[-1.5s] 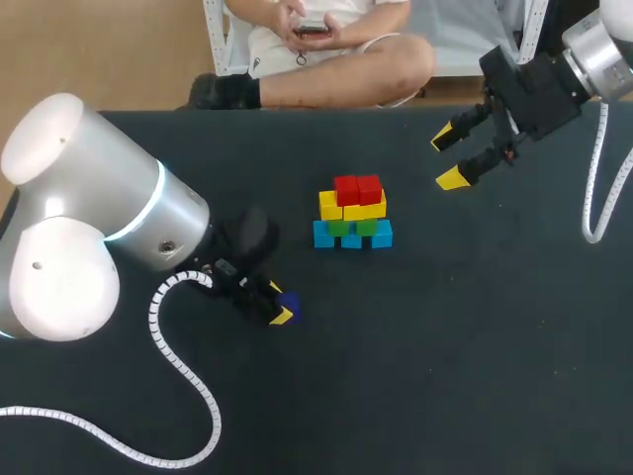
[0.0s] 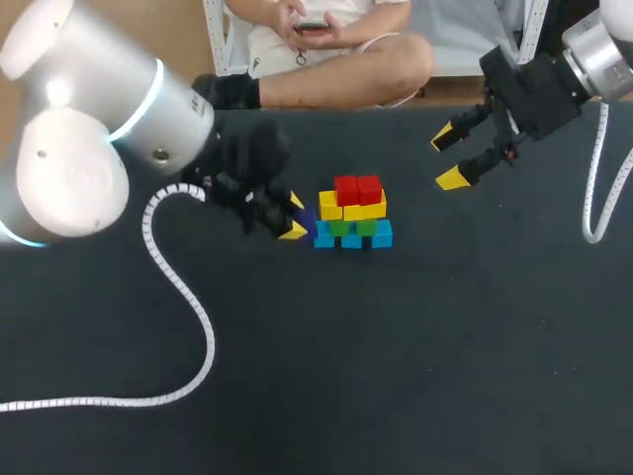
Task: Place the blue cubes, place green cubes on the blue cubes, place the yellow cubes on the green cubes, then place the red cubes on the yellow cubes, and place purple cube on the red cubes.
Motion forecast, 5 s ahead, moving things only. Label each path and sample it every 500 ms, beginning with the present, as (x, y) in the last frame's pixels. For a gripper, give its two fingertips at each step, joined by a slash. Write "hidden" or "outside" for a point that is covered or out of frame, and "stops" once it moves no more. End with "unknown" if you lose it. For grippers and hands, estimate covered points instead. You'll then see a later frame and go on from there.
purple cube: (303, 225) (313, 197) (322, 174) (328, 170) (332, 169) (341, 170) (350, 176) (359, 183) (360, 182) (361, 176) (361, 174)
robot's left gripper: (300, 216)/(301, 232) (314, 186)/(313, 203) (322, 164)/(320, 181) (326, 160)/(323, 176) (326, 160)/(323, 176) (342, 167)/(341, 182) (348, 172)/(348, 187) (356, 175)/(358, 190) (356, 174)/(357, 188) (354, 167)/(355, 181) (354, 165)/(356, 180)

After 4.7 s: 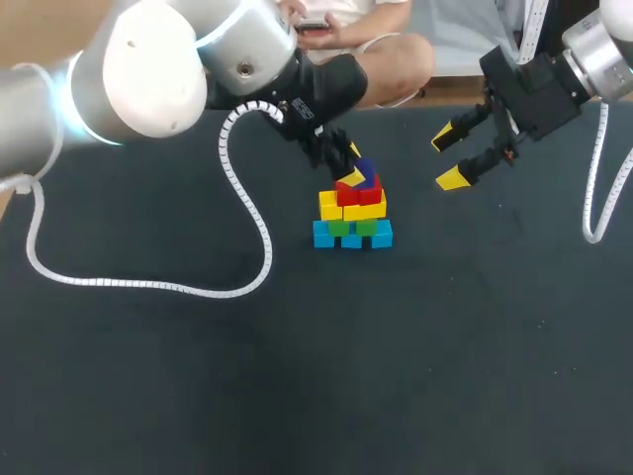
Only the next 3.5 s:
robot's left gripper: (356, 164)/(357, 179) (353, 166)/(354, 180) (353, 166)/(354, 180) (353, 166)/(354, 180) (354, 167)/(355, 181) (354, 166)/(356, 180) (353, 157)/(356, 188) (348, 147)/(351, 190)

